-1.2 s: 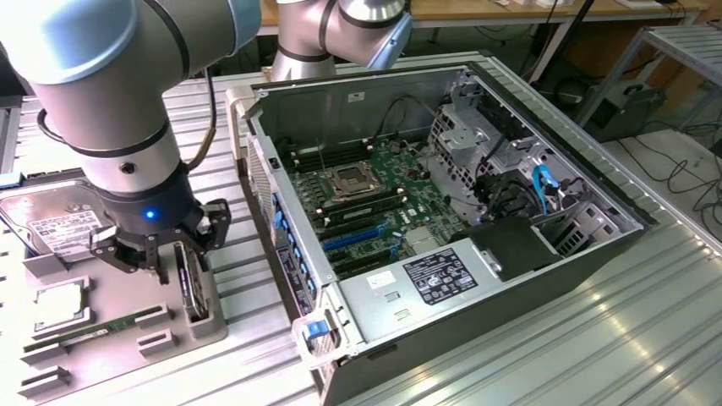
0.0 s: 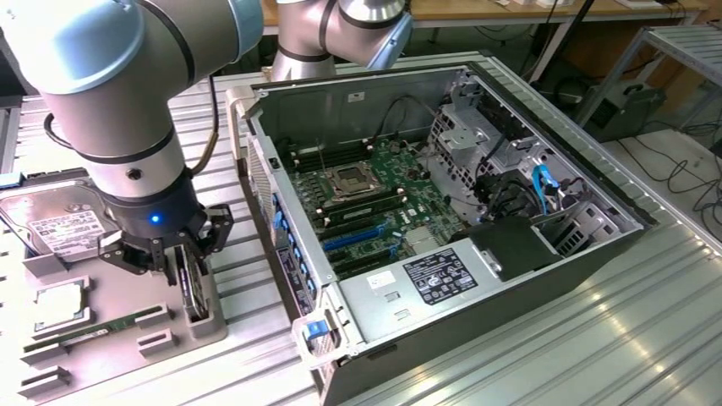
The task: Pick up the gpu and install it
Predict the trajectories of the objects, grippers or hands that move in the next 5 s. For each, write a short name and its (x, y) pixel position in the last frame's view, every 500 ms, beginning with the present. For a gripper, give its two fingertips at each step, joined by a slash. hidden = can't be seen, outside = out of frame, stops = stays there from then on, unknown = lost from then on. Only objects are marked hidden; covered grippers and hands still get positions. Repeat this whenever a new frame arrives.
graphics card: (191, 277) (191, 277) (191, 277) (191, 277) (190, 276) (190, 275) (190, 274) (190, 273) (188, 271) (187, 268) (184, 264)

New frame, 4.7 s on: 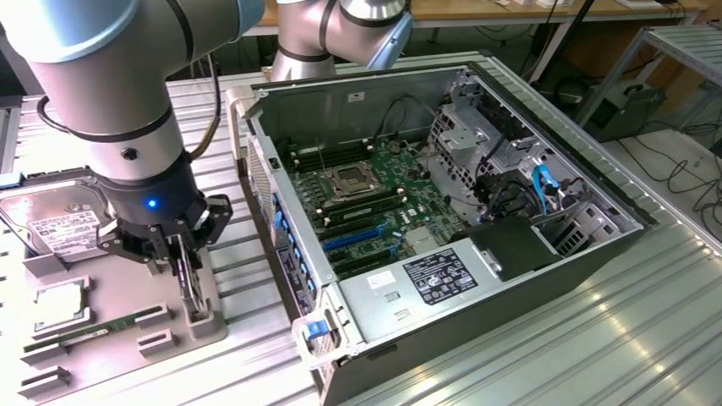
graphics card: (186, 267) (182, 263) (180, 258) (177, 253) (176, 251) (175, 248) (173, 243) (171, 238) (169, 233) (168, 228) (166, 223)
gripper: (196, 265)/(180, 269) (194, 260)/(179, 265) (192, 255)/(176, 260) (191, 252)/(175, 257) (191, 250)/(174, 255) (190, 247)/(173, 251) (188, 244)/(171, 249) (187, 239)/(170, 244) (185, 234)/(168, 239) (184, 230)/(166, 235) (183, 225)/(165, 230)

